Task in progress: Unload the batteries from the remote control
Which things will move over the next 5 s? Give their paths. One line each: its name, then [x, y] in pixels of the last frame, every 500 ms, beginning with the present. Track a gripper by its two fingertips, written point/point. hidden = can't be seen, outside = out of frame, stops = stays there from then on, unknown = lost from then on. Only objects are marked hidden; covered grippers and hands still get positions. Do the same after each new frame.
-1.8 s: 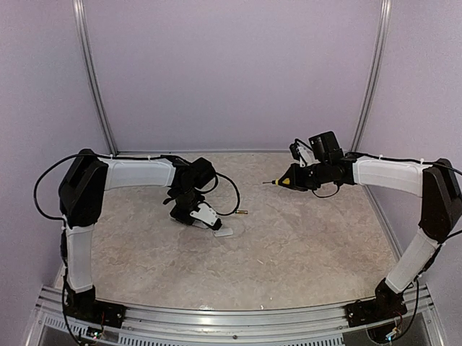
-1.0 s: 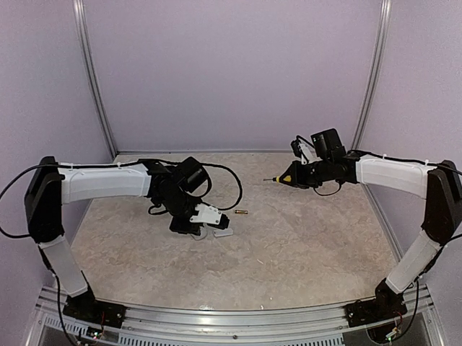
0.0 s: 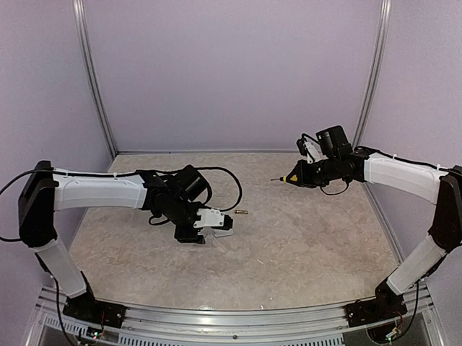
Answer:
white remote control: [192, 225] [192, 225] [192, 225] [192, 225] [192, 226] [205, 241] [212, 248] stops
black battery: hidden hidden [195, 228] [195, 228] [198, 228] [212, 240] hidden [216, 250] stops
robot's left gripper: [206, 225]/[203, 244] [187, 222]/[179, 237] [191, 216]/[182, 230] [193, 218]/[185, 230] [194, 221]/[188, 230] [208, 237]/[203, 247] [220, 250]/[218, 264] [200, 177]/[214, 197] [202, 176]/[216, 183] [199, 214]/[202, 240] [199, 229]/[197, 254]
robot's right gripper: [288, 179]/[291, 180] [289, 180]/[292, 180] [289, 183]/[292, 183] [289, 187]/[292, 187] [288, 186]/[291, 187] [288, 185]/[291, 186] [289, 185]/[292, 185] [292, 183]/[294, 184] [292, 182]/[295, 182] [293, 181]/[296, 182] [297, 183]/[300, 183]

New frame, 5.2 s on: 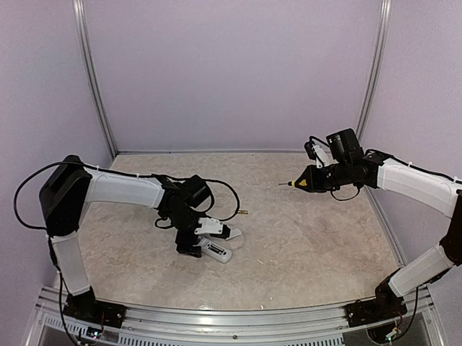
white remote control: [210, 248] [214, 251] [227, 257] [228, 257] [228, 257] [231, 254] [239, 248] [240, 247] [240, 248] [240, 246] [239, 244]
yellow-handled screwdriver: [298, 183] [301, 185] [306, 191] [307, 197] [289, 204] [269, 216] [258, 231] [256, 235] [255, 239] [254, 239] hidden
black battery: [216, 250] [222, 251] [235, 255] [236, 255] [236, 255] [238, 251] [245, 244] stops
robot's left gripper: [203, 234]/[199, 257] [210, 247]/[209, 260] [226, 252]/[228, 267] [222, 248]/[226, 274] [208, 249]/[213, 268] [212, 252]/[216, 264] [221, 246]/[227, 257] stops
robot's right gripper: [297, 184]/[300, 184] [299, 186]/[302, 186] [305, 191]/[308, 191] [309, 197]/[312, 197] [289, 205]/[292, 205] [266, 217]/[270, 216] [257, 233]/[261, 232] [256, 236]/[260, 234] [256, 240]/[259, 238] [254, 241]/[257, 239] [261, 236]/[265, 234]

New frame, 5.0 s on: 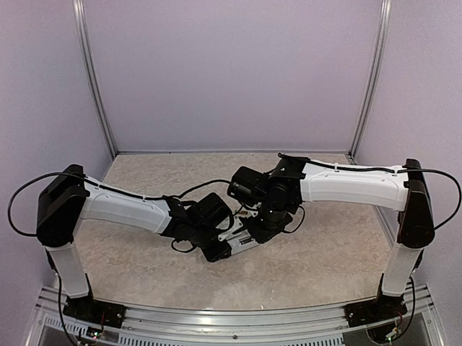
yellow-handled screwdriver: hidden [266, 221] [264, 223] [260, 228] [261, 231] [263, 233] [265, 236] [262, 227] [259, 222] [259, 227] [259, 227]
robot's right gripper: [260, 236]/[264, 234] [260, 230]/[264, 227] [260, 229]/[264, 227] [258, 229]/[262, 227] [262, 232]/[265, 231] [262, 235]/[265, 233] [266, 244]/[268, 241] [261, 225]/[263, 222] [258, 226]/[259, 223] [258, 230]/[259, 227] [259, 231]/[260, 228]

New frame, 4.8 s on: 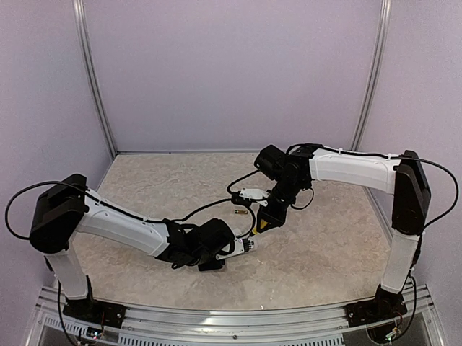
yellow-handled screwdriver: [259, 228] [260, 226] [261, 227] [261, 229] [259, 229] [255, 224] [260, 211] [270, 205] [275, 200] [281, 193] [284, 195]
robot's left gripper: [218, 244]/[220, 257] [218, 244]/[221, 257] [219, 244]/[221, 257] [219, 244]/[221, 257] [218, 244]/[220, 257] [217, 244]/[219, 257] [217, 244]/[221, 257] [214, 248]/[219, 259] [210, 238]/[222, 264] [185, 186]/[207, 207] [127, 173]/[154, 167]
robot's right gripper: [259, 231]/[260, 228] [259, 230]/[259, 227] [260, 229]/[261, 226] [261, 232]/[262, 229] [257, 233]/[257, 230] [256, 233]/[256, 230] [261, 208]/[262, 205] [272, 207]/[274, 204] [275, 204]/[278, 202] [283, 195]/[286, 194] [284, 191]/[288, 191]

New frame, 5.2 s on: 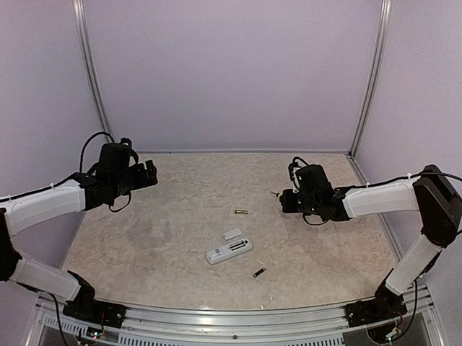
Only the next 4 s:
yellow-handled screwdriver: [283, 197] [277, 203] [271, 207] [269, 211] stops
robot's left gripper: [129, 176]/[155, 169] [131, 183]/[157, 176] [132, 188]/[157, 181] [131, 190]/[157, 183] [129, 188]/[155, 181] [119, 182]/[146, 176] [67, 179]/[93, 166] [71, 196]/[97, 188] [77, 188]/[103, 183]
robot's right gripper: [282, 198]/[285, 198] [276, 205]/[280, 205] [270, 209]/[274, 209] [265, 214]/[271, 214] [264, 217]/[280, 215] [261, 180]/[286, 176] [306, 158]/[333, 155] [339, 181]/[366, 181] [344, 194]/[370, 192]

